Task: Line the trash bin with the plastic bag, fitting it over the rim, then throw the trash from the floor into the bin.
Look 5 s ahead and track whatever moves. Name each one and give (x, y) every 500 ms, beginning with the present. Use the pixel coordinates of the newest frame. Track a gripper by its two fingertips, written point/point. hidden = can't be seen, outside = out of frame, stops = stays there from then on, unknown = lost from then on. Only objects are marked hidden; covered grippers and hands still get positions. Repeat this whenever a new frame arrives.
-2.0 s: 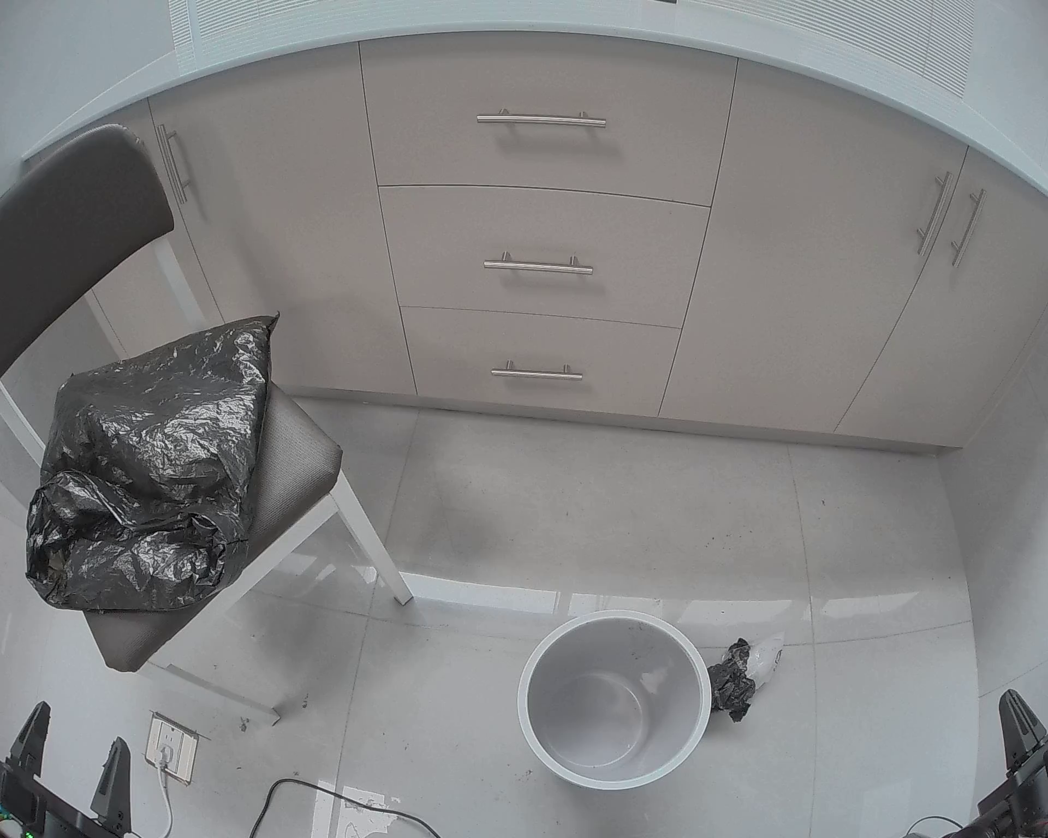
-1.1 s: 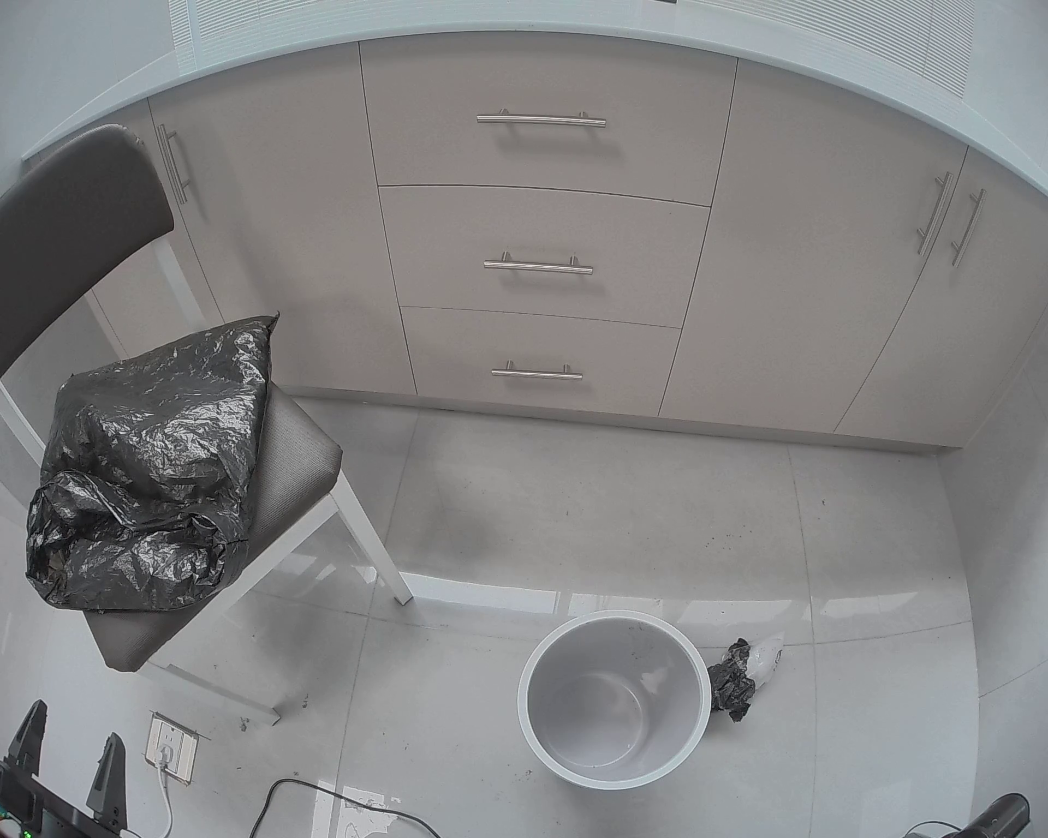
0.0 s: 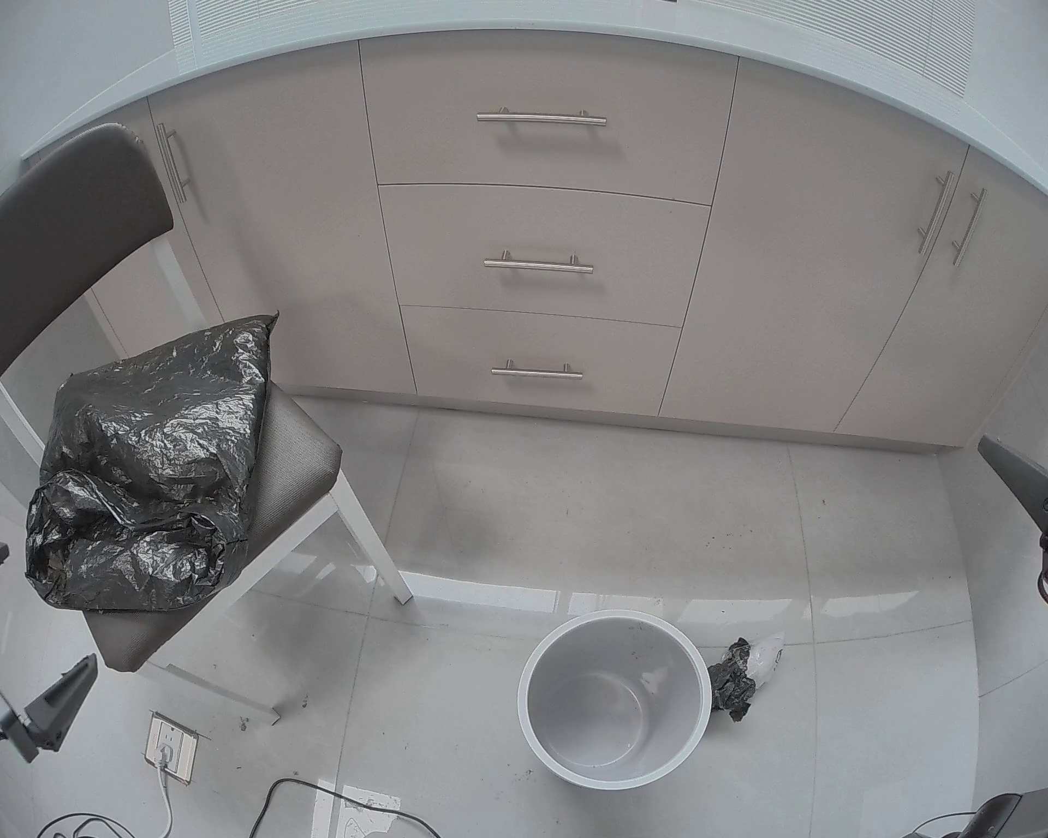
black plastic bag: (154, 466) (154, 466) (154, 466) (154, 466) (156, 465) (157, 463) (202, 452) (247, 440) (291, 429) (333, 421) (375, 414)
robot's left gripper: (10, 550)/(93, 655) (60, 548)/(132, 649) (107, 468)/(171, 547) (143, 468)/(201, 539) (155, 455)/(213, 523) (171, 463)/(224, 525) (202, 493)/(205, 496) (233, 412)/(237, 411) (274, 308)/(277, 302) (364, 278)/(369, 272) (401, 263)/(406, 258)
robot's right gripper: (986, 436)/(987, 436) (983, 449)/(983, 448) (963, 467)/(964, 466) (946, 478)/(946, 478) (931, 491)/(932, 490) (930, 488)/(931, 488) (929, 488)/(930, 488) (922, 494)/(923, 494) (863, 490)/(865, 489) (692, 590)/(724, 563) (557, 613)/(649, 543)

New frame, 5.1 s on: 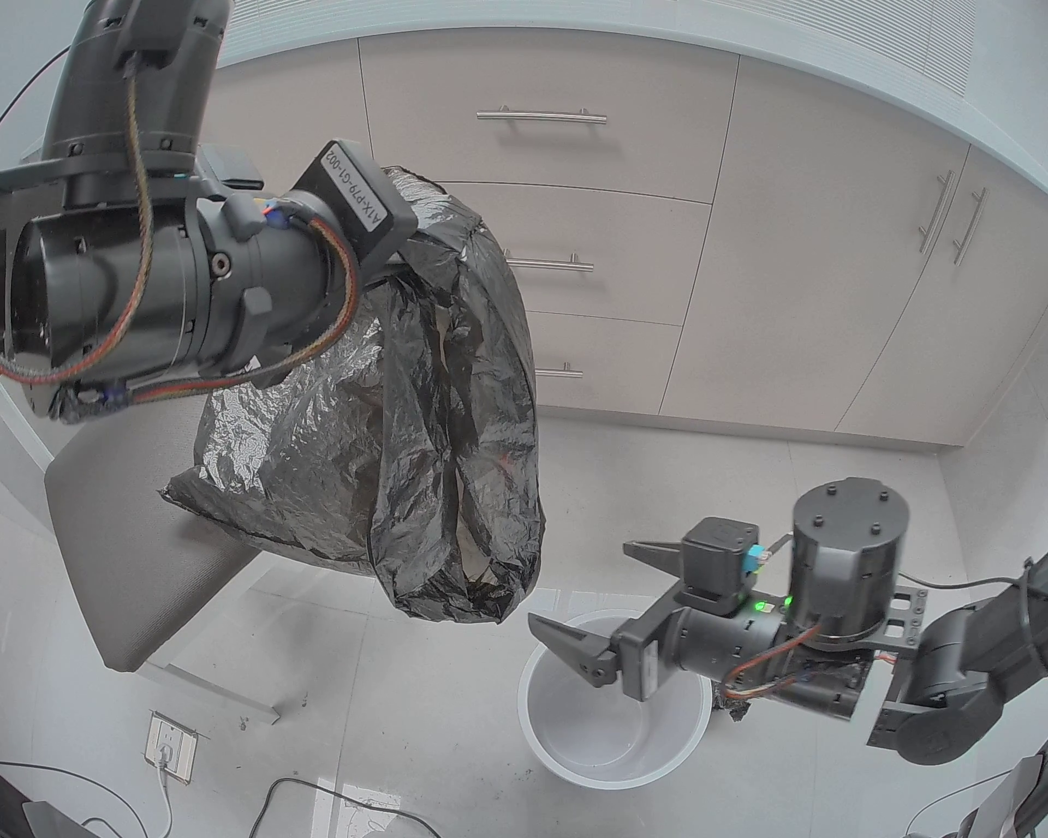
black plastic bag: (383, 412) (391, 411) (398, 410) (406, 407) (413, 408) (418, 413) (432, 411) (500, 426) (615, 487) (707, 548) (742, 555)
robot's left gripper: (403, 264)/(408, 259) (434, 293)/(439, 288) (426, 283)/(432, 277) (423, 289)/(428, 283) (426, 294)/(432, 289) (430, 300)/(436, 294) (453, 326)/(459, 321) (476, 361)/(482, 356) (572, 429)/(579, 426) (610, 484)/(617, 482) (627, 473)/(634, 470)
robot's right gripper: (534, 612)/(626, 544) (472, 594)/(561, 537) (464, 593)/(550, 542) (488, 581)/(572, 535) (500, 566)/(586, 520) (515, 544)/(604, 499) (561, 507)/(568, 504) (645, 461)/(649, 460) (774, 468)/(778, 467) (836, 540)/(839, 538) (859, 547)/(861, 545)

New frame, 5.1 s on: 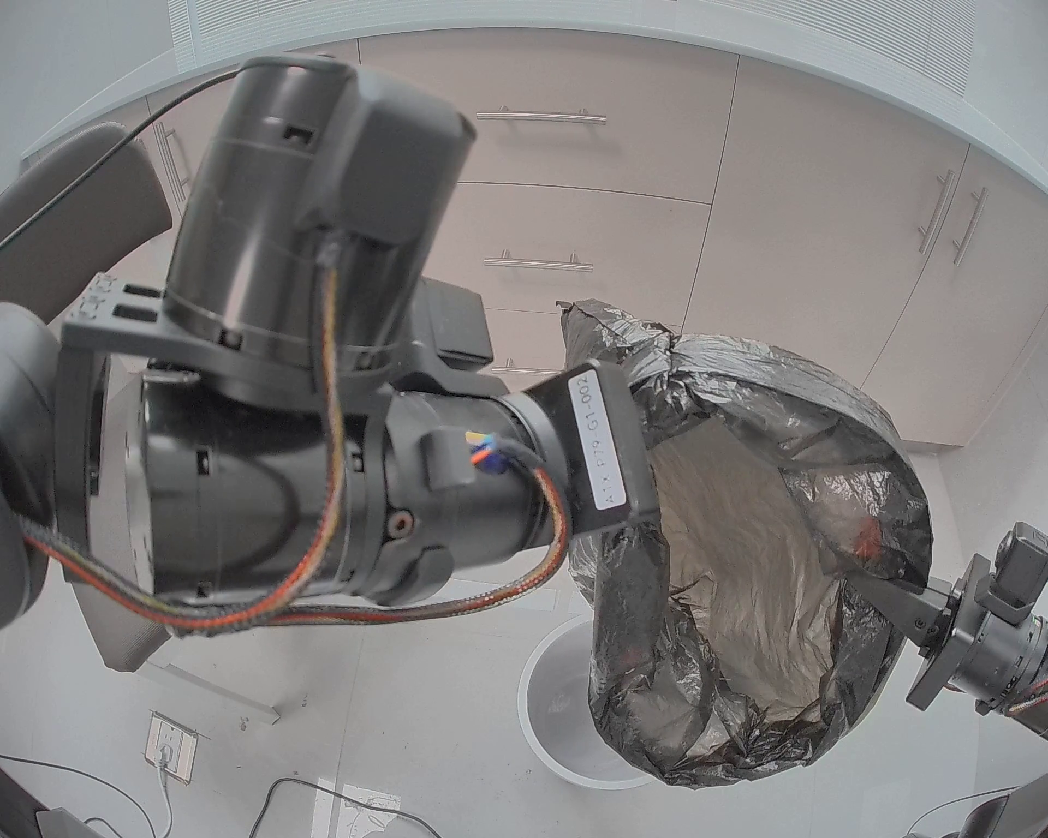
black plastic bag: (747, 553) (774, 591) (739, 606) (689, 615) (645, 628) (626, 659) (606, 683) stops
robot's left gripper: (624, 474)/(632, 472) (618, 490)/(626, 488) (606, 550)/(613, 548) (587, 554)/(594, 553) (587, 613)/(593, 612) (587, 658)/(592, 658) (596, 690)/(601, 690) (606, 701)/(611, 701) (610, 738)/(615, 739) (609, 765)/(614, 766) (599, 775)/(603, 776)
robot's right gripper: (855, 560)/(857, 557) (889, 609)/(890, 606) (857, 608)/(858, 606) (775, 623)/(778, 621) (747, 625)/(750, 623) (707, 656)/(710, 654) (705, 680)/(708, 679) (703, 680)/(706, 679) (720, 724)/(723, 723) (719, 733)/(722, 732) (727, 728)/(730, 727)

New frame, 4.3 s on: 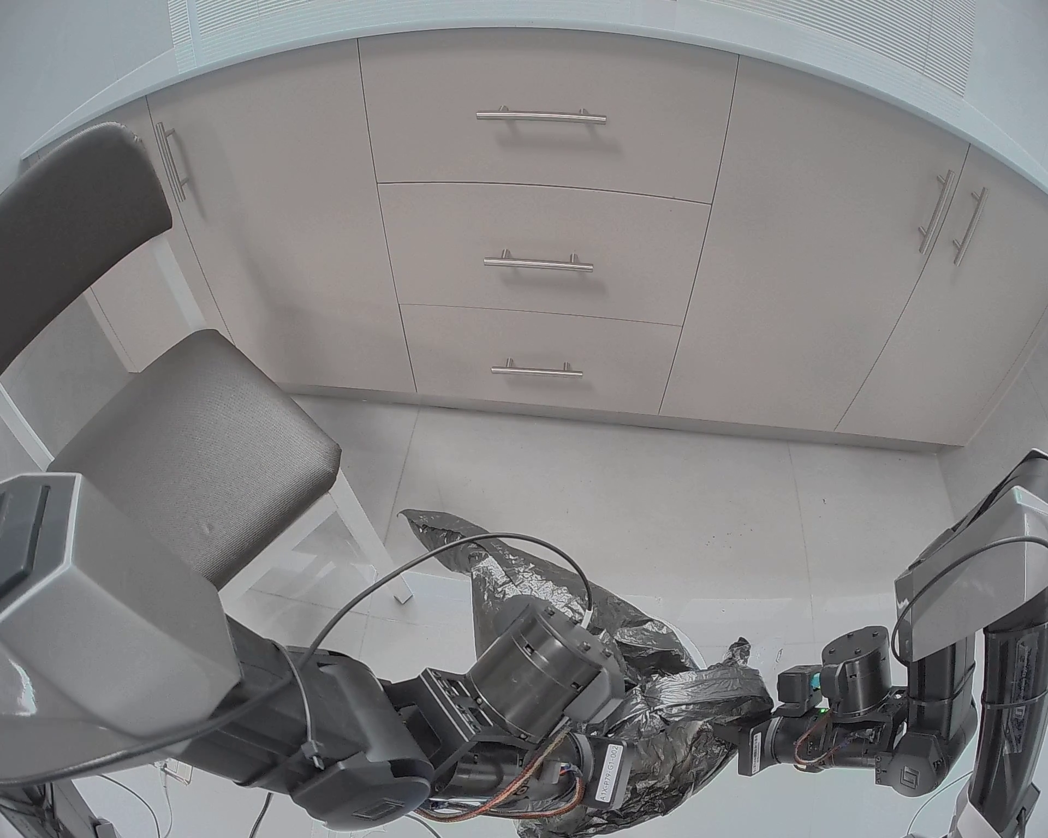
robot's right gripper: (718, 727)/(721, 726) (724, 728)/(727, 727) (731, 724)/(734, 723) (705, 724)/(763, 699) (712, 649)/(770, 616) (685, 528)/(745, 510) (545, 552)/(615, 540) (526, 594)/(597, 576) (518, 618)/(592, 588) (496, 639)/(568, 599) (498, 629)/(571, 591)

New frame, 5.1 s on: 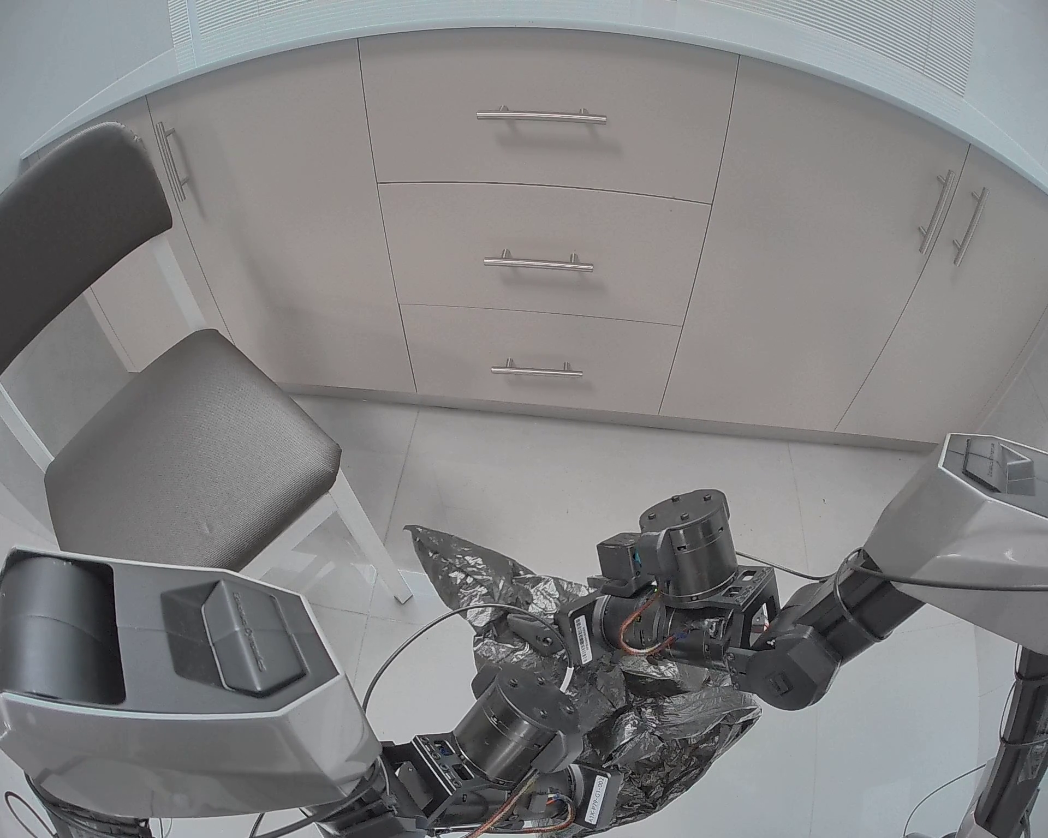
black plastic bag: (598, 687) (604, 698) (610, 709) (625, 719) (627, 720) (625, 720) (623, 717) (621, 715) stops
robot's left gripper: (617, 776)/(621, 777) (617, 774)/(621, 775) (609, 763)/(613, 764) (612, 757)/(616, 757) (610, 749)/(613, 750) stops
robot's right gripper: (512, 615)/(587, 580) (543, 622)/(617, 590) (572, 663)/(641, 631) (590, 694)/(656, 663) (589, 693)/(654, 662) (590, 696)/(655, 666) (605, 678)/(674, 647) (580, 650)/(653, 618) (548, 661)/(622, 626) (532, 666)/(605, 624) (517, 647)/(585, 609)

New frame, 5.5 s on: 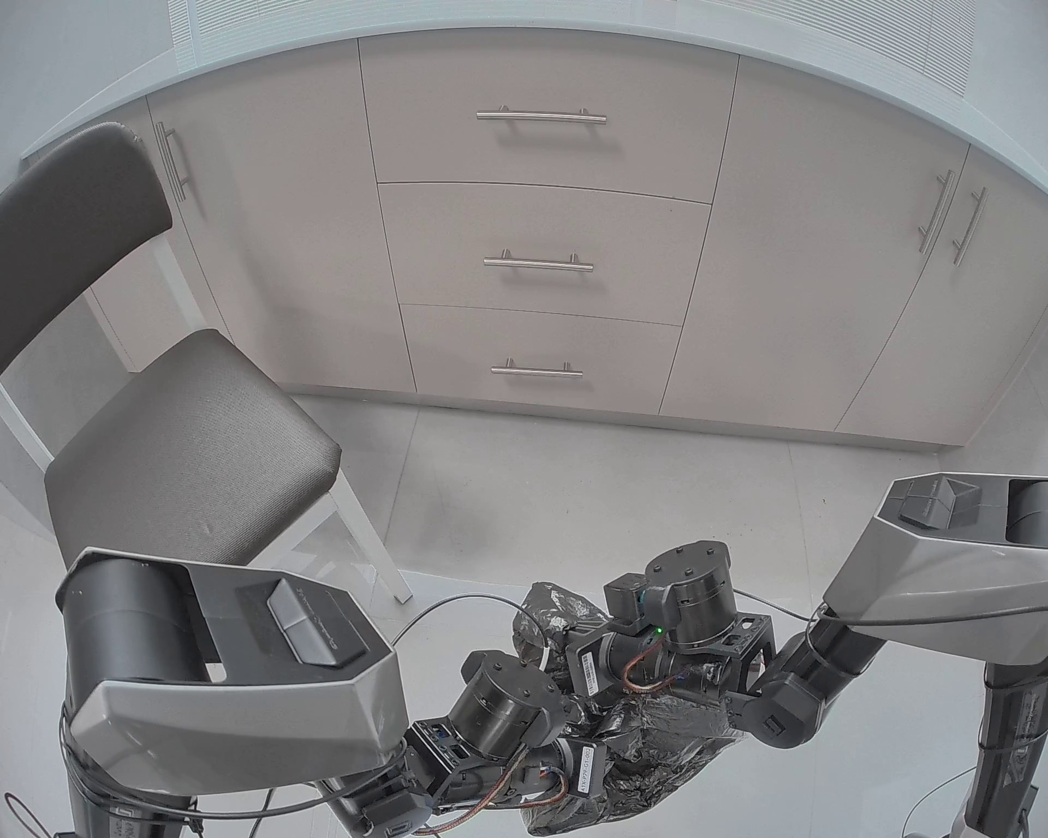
black plastic bag: (619, 712) (634, 717) (632, 728) (633, 734) (635, 735) (634, 729) (631, 728) (627, 727) (626, 723) (627, 717) (628, 711)
robot's left gripper: (605, 748)/(609, 749) (604, 749)/(608, 750) (604, 749)/(608, 750) (606, 744)/(610, 745) (606, 745)/(609, 745) (605, 744)/(609, 744) (589, 725)/(593, 726) (567, 681)/(571, 681) (563, 664)/(567, 664) (562, 660)/(566, 660) (560, 654)/(564, 654)
robot's right gripper: (562, 625)/(565, 623) (610, 617)/(613, 616) (623, 651)/(625, 650) (638, 665)/(640, 664) (665, 672)/(667, 671) (621, 659)/(685, 636) (629, 631)/(694, 609) (645, 678)/(705, 650) (634, 688)/(696, 654) (643, 662)/(707, 634) (644, 632)/(710, 609)

